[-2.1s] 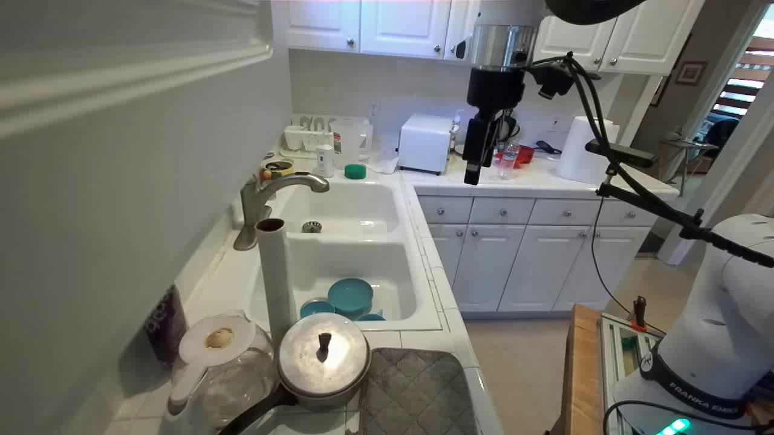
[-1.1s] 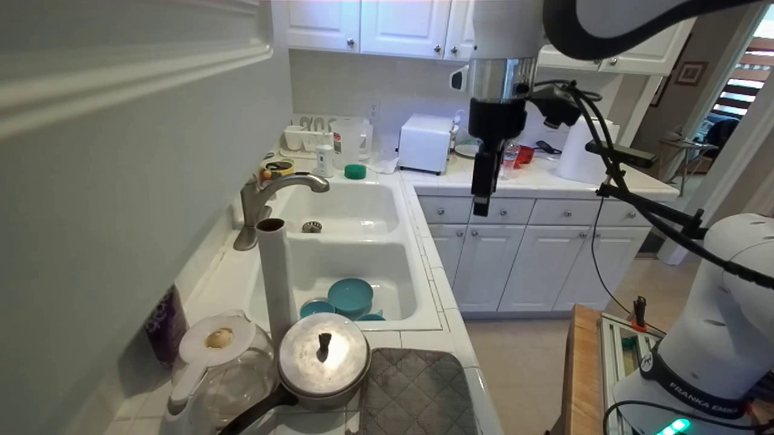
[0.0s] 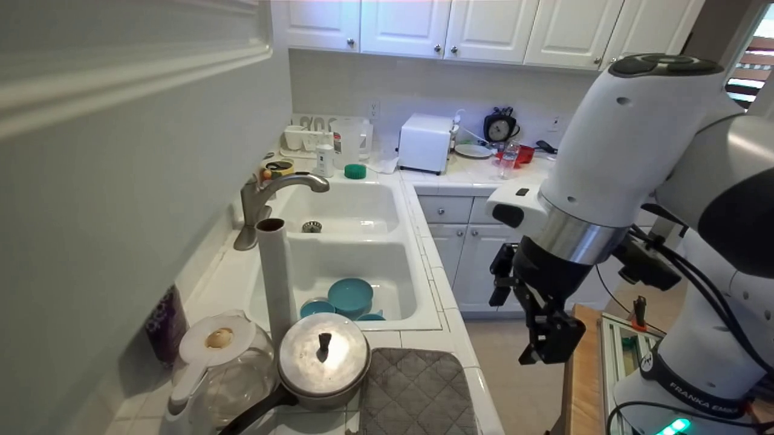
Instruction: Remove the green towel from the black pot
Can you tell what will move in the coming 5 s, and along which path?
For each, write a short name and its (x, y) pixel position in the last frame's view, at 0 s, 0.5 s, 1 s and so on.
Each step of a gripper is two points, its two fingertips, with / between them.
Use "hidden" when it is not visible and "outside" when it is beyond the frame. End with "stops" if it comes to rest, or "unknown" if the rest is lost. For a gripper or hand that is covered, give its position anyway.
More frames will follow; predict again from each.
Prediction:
gripper: (495, 304)/(522, 357) (497, 350)/(534, 415) (501, 364)/(541, 431) (494, 380)/outside (490, 431)/outside outside outside outside outside outside outside

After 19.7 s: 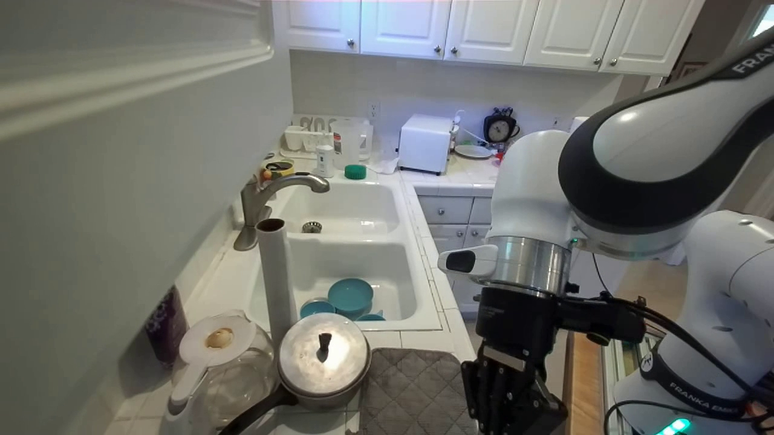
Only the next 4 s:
pale green towel: hidden hidden hidden (483, 427) (467, 408) (452, 390) (443, 385) (437, 387) (433, 388)
gripper: outside outside outside (495, 415)/(498, 417) (446, 356)/(447, 357) (451, 359)/(451, 360) (438, 350)/(438, 353) (433, 347)/(440, 380) (482, 350)/(506, 414)

